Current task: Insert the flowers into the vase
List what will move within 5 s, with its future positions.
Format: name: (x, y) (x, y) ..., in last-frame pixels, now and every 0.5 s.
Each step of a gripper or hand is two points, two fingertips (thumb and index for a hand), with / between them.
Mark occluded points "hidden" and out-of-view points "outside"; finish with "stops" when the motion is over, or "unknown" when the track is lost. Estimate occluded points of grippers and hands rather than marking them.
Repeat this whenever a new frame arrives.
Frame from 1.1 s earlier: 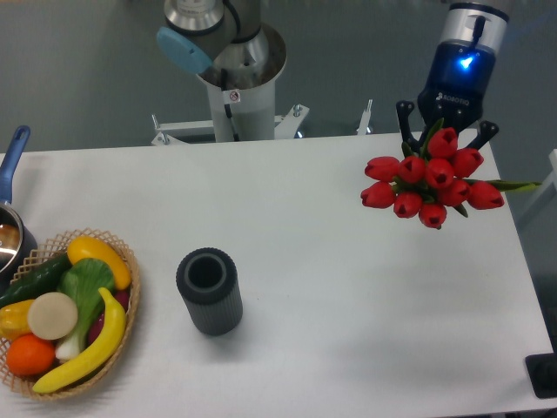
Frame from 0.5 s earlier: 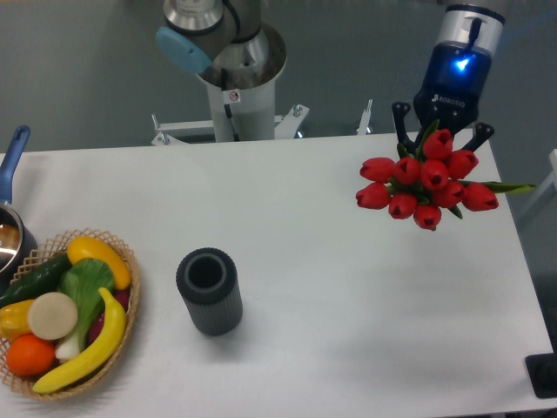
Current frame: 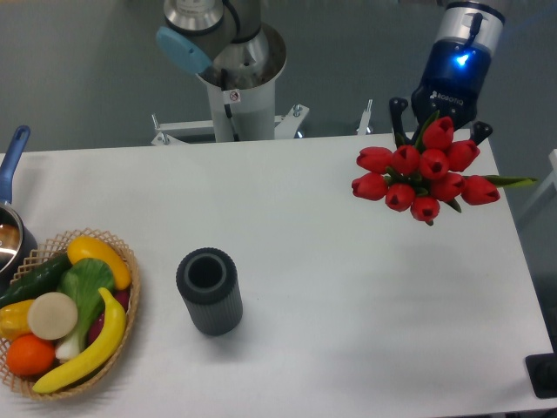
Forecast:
red tulip bouquet: (428, 173) (381, 178) (273, 184) (208, 180) (156, 191) (146, 199) (159, 214) (184, 235) (196, 250) (201, 259) (203, 265)
gripper: (427, 187)/(405, 180) (389, 198)/(367, 188) (292, 217)/(273, 202) (228, 217)/(211, 200) (174, 235)/(161, 216) (167, 239)/(155, 220) (175, 248)/(163, 229) (202, 259)/(189, 240) (208, 270)/(195, 252) (210, 278)/(198, 260) (211, 282)/(198, 263)

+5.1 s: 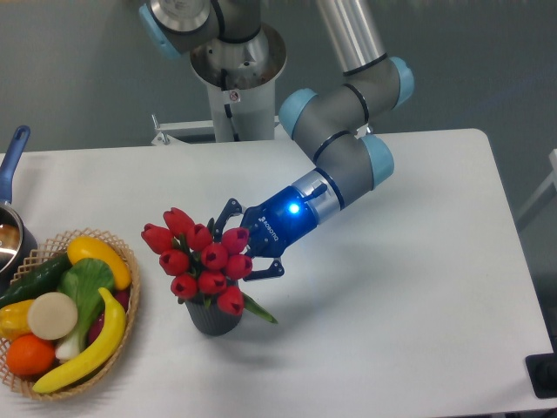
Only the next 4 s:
red tulip bouquet: (204, 266) (212, 266) (207, 266) (205, 265) (205, 265) (205, 265) (195, 261) (184, 263) (187, 278)
dark gray ribbed vase: (210, 291) (210, 291) (210, 291) (210, 291) (210, 291) (210, 291) (200, 293) (191, 298) (195, 305)
human hand: outside outside outside outside outside (213, 367)/(249, 338) (199, 350)/(239, 322) (182, 331)/(227, 304) outside
gripper: (211, 283)/(198, 264) (222, 291)/(197, 255) (232, 293)/(199, 246) (245, 287)/(210, 243) (277, 259)/(236, 221) (372, 204)/(320, 183) (442, 136)/(388, 131) (442, 111)/(394, 98) (453, 75)/(411, 57)

